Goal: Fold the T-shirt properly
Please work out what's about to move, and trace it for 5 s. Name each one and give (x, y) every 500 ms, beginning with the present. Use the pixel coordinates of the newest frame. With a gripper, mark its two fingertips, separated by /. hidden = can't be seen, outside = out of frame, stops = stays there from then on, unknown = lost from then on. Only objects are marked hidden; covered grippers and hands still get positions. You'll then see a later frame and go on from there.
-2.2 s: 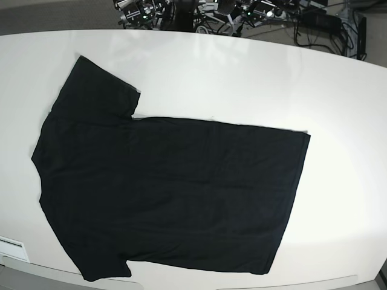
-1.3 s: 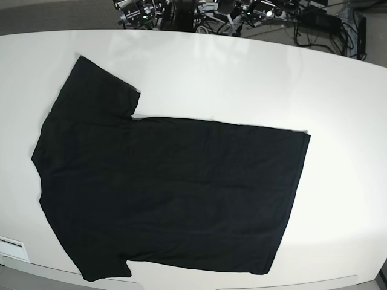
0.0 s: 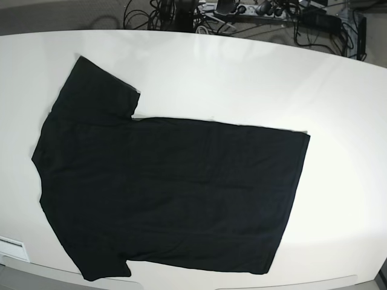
black T-shirt: (157, 182) (157, 182) (157, 182) (157, 182) (157, 182) (157, 182) (157, 182) (157, 182) (158, 173) (157, 146) (155, 123)
robot's left gripper: outside (310, 39)/(310, 39) (314, 86)/(314, 86) (300, 100)/(300, 99) (292, 124)/(292, 102) (296, 130)/(301, 111) (292, 127)/(293, 126) (294, 125)/(294, 124) (298, 119)/(298, 117) (305, 113)/(305, 111) (310, 75)/(310, 73)
robot's right gripper: outside outside (97, 9)/(96, 9) (118, 72)/(117, 73) (128, 59)/(107, 75) (127, 59)/(106, 75) (119, 64)/(96, 79) (98, 70)/(83, 80) (88, 77)/(87, 77) (70, 36)/(69, 37) (58, 11)/(57, 12)

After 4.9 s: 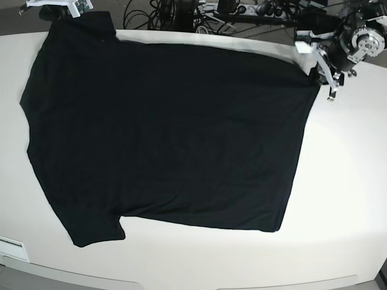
black T-shirt: (155, 126) (154, 112) (152, 124) (150, 136) (152, 145) (155, 148) (155, 148) (156, 142) (158, 127) (160, 112) (160, 110)
robot's left gripper: (308, 80)/(308, 79) (304, 46)/(304, 45) (286, 99)/(286, 98) (289, 121)/(288, 119) (303, 141)/(303, 140) (303, 140)/(303, 139) (319, 164)/(307, 153) (295, 150)/(295, 150) (279, 125)/(279, 124) (284, 76)/(284, 76) (292, 103)/(291, 102)
robot's right gripper: (59, 16)/(58, 17) (53, 9)/(51, 10) (52, 66)/(51, 67) (62, 105)/(61, 105) (46, 107)/(45, 108) (63, 125)/(62, 126) (48, 144)/(37, 146) (64, 125)/(63, 125) (68, 93)/(67, 93) (64, 48)/(64, 48) (52, 55)/(51, 56)

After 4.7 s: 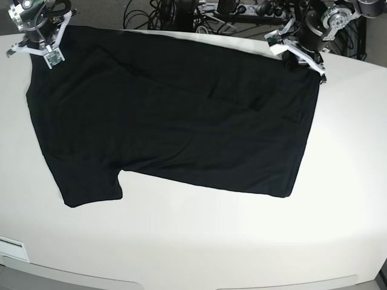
black T-shirt: (160, 109) (160, 110) (158, 110) (156, 110) (153, 109) (150, 107) (145, 104) (142, 101) stops
robot's left gripper: (284, 69)/(284, 69) (290, 110)/(290, 110) (283, 94)/(283, 93) (276, 65)/(276, 64) (285, 74)/(284, 73) (291, 82)/(291, 82) (289, 93)/(289, 92) (294, 99)/(294, 98) (279, 104)/(279, 104) (287, 115)/(287, 115) (284, 120)/(284, 120)
robot's right gripper: (53, 52)/(52, 52) (55, 54)/(54, 54) (60, 65)/(59, 65) (72, 62)/(71, 62) (63, 58)/(63, 58) (47, 50)/(46, 50) (51, 46)/(50, 46) (51, 45)/(50, 45) (53, 43)/(52, 43) stops

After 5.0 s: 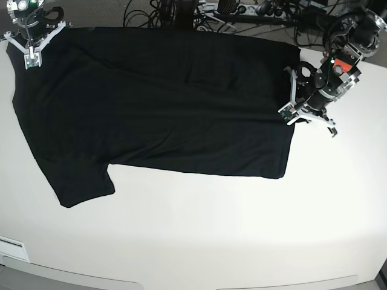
black T-shirt: (142, 103) (146, 103) (148, 103) (148, 103) (148, 103) (148, 103) (148, 103) (148, 103) (148, 103) (149, 103) (153, 100)
robot's left gripper: (284, 120)/(284, 120) (285, 121)/(285, 120) (307, 162)/(307, 162) (306, 172)/(295, 174) (278, 173)/(267, 174) (267, 171)/(266, 171) (268, 169)/(267, 169) (268, 170)/(267, 170) (268, 170)/(267, 170) (267, 171)/(267, 171) (261, 171)/(261, 171)
robot's right gripper: (54, 43)/(53, 43) (55, 62)/(45, 64) (27, 72)/(17, 74) (35, 70)/(21, 72) (35, 70)/(21, 72) (32, 95)/(18, 96) (48, 164)/(33, 163) (40, 177)/(28, 171) (62, 177)/(52, 171) (65, 173)/(64, 172) (65, 152)/(64, 152)

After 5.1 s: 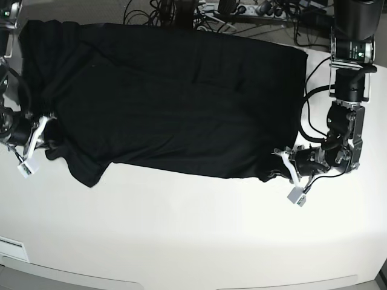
black T-shirt: (154, 100) (159, 97) (161, 93) (165, 89) (170, 85) (170, 81) (170, 77) (169, 75) (169, 73) stops
robot's left gripper: (258, 174)/(258, 174) (277, 183)/(276, 182) (273, 170)/(273, 169) (293, 169)/(293, 168) (294, 161)/(294, 161) (296, 146)/(296, 145) (299, 142)/(298, 141) (296, 132)/(295, 131) (296, 132)/(295, 131) (299, 136)/(293, 126) (312, 137)/(312, 137)
robot's right gripper: (65, 145)/(64, 145) (51, 136)/(49, 137) (49, 130)/(48, 131) (51, 113)/(50, 113) (54, 115)/(53, 116) (64, 105)/(63, 106) (65, 102)/(64, 103) (59, 86)/(58, 87) (54, 88)/(53, 89) (60, 84)/(48, 94) (65, 101)/(56, 109)

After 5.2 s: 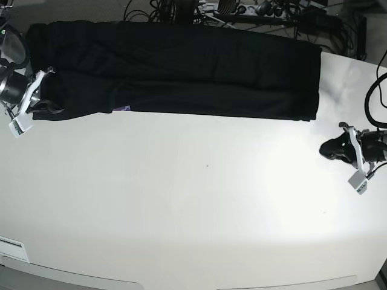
black T-shirt: (169, 71) (169, 71) (140, 78) (126, 79) (126, 79) (126, 79) (130, 80) (154, 91) (189, 101) stops
robot's left gripper: (318, 155)/(318, 154) (333, 184)/(332, 184) (317, 169)/(317, 169) (306, 137)/(302, 134) (301, 125)/(289, 122) (269, 110)/(259, 109) (244, 107)/(237, 105) (270, 128)/(268, 128) (314, 141)/(312, 141) (307, 138)/(305, 138) (306, 138)/(304, 138)
robot's right gripper: (65, 109)/(65, 110) (81, 89)/(81, 90) (42, 96)/(42, 96) (39, 102)/(26, 100) (39, 103)/(25, 100) (39, 103)/(25, 100) (40, 103)/(26, 101) (59, 117)/(45, 119) (77, 110)/(76, 110) (80, 115)/(79, 115) (84, 113)/(83, 113)

